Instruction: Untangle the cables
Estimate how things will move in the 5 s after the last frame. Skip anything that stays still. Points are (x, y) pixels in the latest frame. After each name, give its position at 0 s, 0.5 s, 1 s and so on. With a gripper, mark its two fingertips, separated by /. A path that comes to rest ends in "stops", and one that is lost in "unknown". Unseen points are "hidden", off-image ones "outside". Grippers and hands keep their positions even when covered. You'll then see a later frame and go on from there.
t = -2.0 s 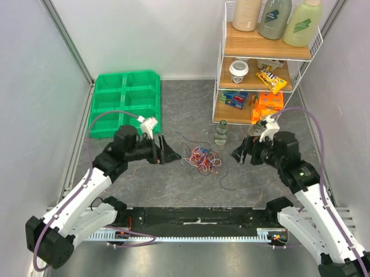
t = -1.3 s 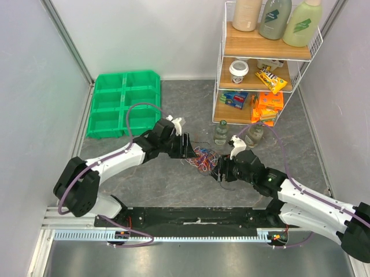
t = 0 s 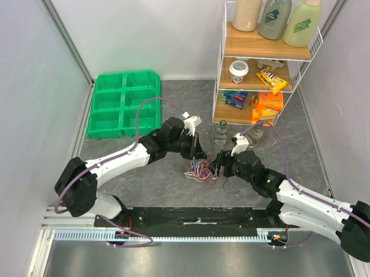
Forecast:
tangled multicolored cable bundle: (202, 171) (210, 172) (212, 170) (210, 167) (207, 163) (207, 166) (208, 170) (208, 174) (210, 175) (204, 173) (204, 165)
orange cable: (203, 166) (207, 159) (207, 155) (206, 152) (204, 148) (205, 150) (208, 153) (210, 156) (211, 154) (205, 155) (201, 148)
thin dark purple cable: (201, 168) (207, 170) (208, 168) (206, 165) (203, 162) (204, 164) (206, 168) (207, 171) (209, 172) (204, 170) (203, 162)
robot's left gripper: (207, 157)/(207, 157) (211, 147)/(211, 147) (202, 131)/(202, 131) (200, 126)/(200, 126) (190, 132)/(190, 132) (195, 138)/(195, 138) (206, 145)/(209, 147) (212, 147)/(216, 150) (216, 144)/(216, 144) (211, 142)/(211, 142) (212, 141)/(212, 141)
robot's right gripper: (207, 165)/(220, 163) (224, 168)/(224, 168) (222, 160)/(232, 159) (198, 163)/(203, 159) (210, 130)/(210, 130) (210, 123)/(210, 123) (206, 132)/(206, 132) (204, 134)/(204, 134) (204, 135)/(205, 134) (214, 166)/(227, 162) (209, 170)/(212, 170)

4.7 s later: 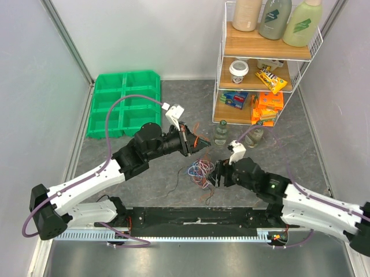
tangled multicolored cable bundle: (201, 173) (207, 166) (214, 170) (218, 172) stops
orange cable: (202, 156) (196, 138) (182, 108) (144, 90) (165, 123) (174, 142) (161, 141) (168, 170) (168, 172) (170, 172) (174, 165)
thin dark purple cable: (201, 170) (206, 163) (213, 165) (216, 166) stops
robot's left gripper: (210, 143)/(210, 143) (213, 137)/(213, 137) (193, 94)/(193, 94) (150, 47)/(150, 47) (170, 79)/(170, 79) (163, 128)/(163, 128) (160, 126)/(160, 126) (165, 162)/(165, 162) (168, 169)/(177, 169) (173, 166)/(182, 167) (179, 165)/(179, 165)
robot's right gripper: (206, 177)/(219, 173) (218, 170)/(218, 170) (234, 177)/(234, 177) (238, 170)/(238, 170) (236, 167)/(238, 167) (238, 166)/(241, 166) (225, 167)/(231, 167) stops

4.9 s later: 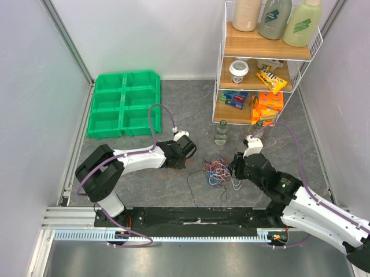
orange cable: (174, 167) (172, 155) (160, 120) (145, 95) (139, 91) (138, 103) (140, 119) (142, 120) stops
robot's left gripper: (179, 165)/(179, 165) (176, 151)/(176, 151) (151, 100)/(151, 100) (134, 55)/(134, 55) (125, 70)/(125, 70) (119, 81)/(119, 81) (137, 116)/(137, 116) (137, 118)/(141, 116) (144, 119)/(159, 115) (157, 133)/(171, 136) (156, 137)/(163, 139)

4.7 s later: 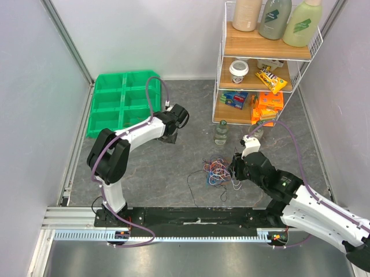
tangled multicolored cable bundle: (219, 173) (219, 173) (219, 173) (219, 173) (219, 173) (219, 174) (219, 174) (219, 174) (215, 176) (215, 166) (218, 164)
thin dark purple cable: (217, 166) (217, 166) (217, 166) (217, 166) (217, 166) (217, 166) (217, 167) (216, 168) (212, 168) (199, 155) (197, 155)
robot's left gripper: (156, 138)/(167, 141) (159, 137)/(159, 137) (143, 115)/(143, 115) (137, 116)/(137, 116) (129, 118)/(146, 114) (193, 144)/(206, 146) (214, 163)/(219, 164) (204, 162)/(216, 166) (209, 165)/(209, 165) (186, 144)/(186, 144) (185, 145)/(185, 145)
robot's right gripper: (227, 168)/(233, 166) (227, 168)/(233, 166) (226, 165)/(232, 164) (225, 164)/(231, 163) (216, 158)/(228, 155) (226, 167)/(238, 164) (229, 167)/(238, 165) (225, 170)/(233, 169) (216, 172)/(227, 168) (233, 166)/(233, 166) (219, 163)/(232, 159)

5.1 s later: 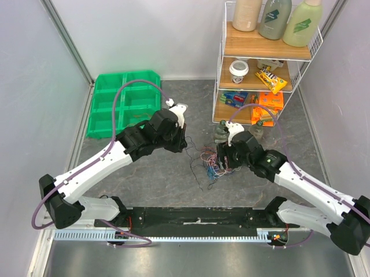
tangled multicolored cable bundle: (218, 164) (225, 166) (236, 170) (243, 173) stops
thin dark purple cable: (197, 155) (195, 140) (184, 125) (158, 95) (167, 109) (182, 153) (180, 169) (180, 169) (179, 169) (179, 169) (173, 163)
robot's left gripper: (186, 145)/(186, 145) (186, 131)/(186, 131) (148, 96)/(148, 96) (137, 75)/(137, 75) (151, 84)/(151, 84) (165, 129)/(165, 129) (179, 162)/(179, 162) (172, 160)/(190, 167) (174, 160)/(191, 166) (173, 164)/(184, 168) (175, 160)/(175, 160)
robot's right gripper: (216, 162)/(229, 157) (224, 156)/(229, 156) (253, 163)/(256, 164) (262, 166)/(265, 167) (258, 165)/(262, 166) (256, 165)/(260, 166) stops

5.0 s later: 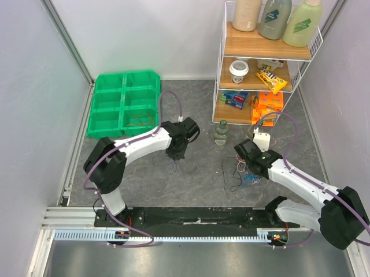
tangled multicolored cable bundle: (245, 173) (243, 173) (242, 172) (240, 172) (240, 171) (240, 171) stops
thin dark purple cable: (173, 163) (148, 146) (124, 129) (107, 118) (107, 118) (108, 118) (107, 120) (105, 122) (103, 123) (101, 124) (101, 125)
robot's left gripper: (175, 158)/(175, 158) (133, 112)/(133, 112) (105, 115)/(105, 115) (105, 120)/(109, 117) (107, 107)/(114, 102) (114, 106)/(118, 104) (114, 106)/(114, 106) (108, 114)/(108, 114) (107, 118)/(115, 114) (74, 141)/(83, 127) (78, 133)/(82, 126)
robot's right gripper: (253, 166)/(258, 166) (249, 165)/(253, 166) (243, 166)/(248, 166) (241, 167)/(246, 166) (240, 167)/(245, 167) (240, 167)/(245, 166) (239, 166)/(244, 166) (238, 166)/(243, 166) (238, 166)/(243, 166) (237, 166)/(242, 165) (236, 164)/(241, 163)

